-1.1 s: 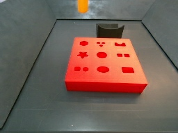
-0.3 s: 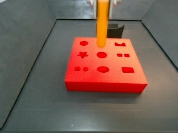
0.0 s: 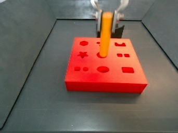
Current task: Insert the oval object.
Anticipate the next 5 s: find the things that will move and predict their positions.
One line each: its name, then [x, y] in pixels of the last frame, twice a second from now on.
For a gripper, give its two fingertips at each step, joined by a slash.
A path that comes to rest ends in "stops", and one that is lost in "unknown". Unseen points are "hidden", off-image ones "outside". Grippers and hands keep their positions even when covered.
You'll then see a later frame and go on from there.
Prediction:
orange oval peg: [106, 34] [103, 46] [111, 49] [110, 49] [107, 49] [106, 50] [107, 52] [108, 55] [107, 56] [106, 56] [105, 57]
gripper: [114, 30]/[98, 29] [110, 44]/[97, 40] [117, 47]/[105, 42] [115, 48]/[106, 42] [111, 48]/[106, 41] [108, 49]/[105, 41] [113, 56]/[112, 47] [108, 56]/[108, 47] [103, 56]/[104, 47] [104, 56]/[105, 47] [104, 59]/[104, 51]

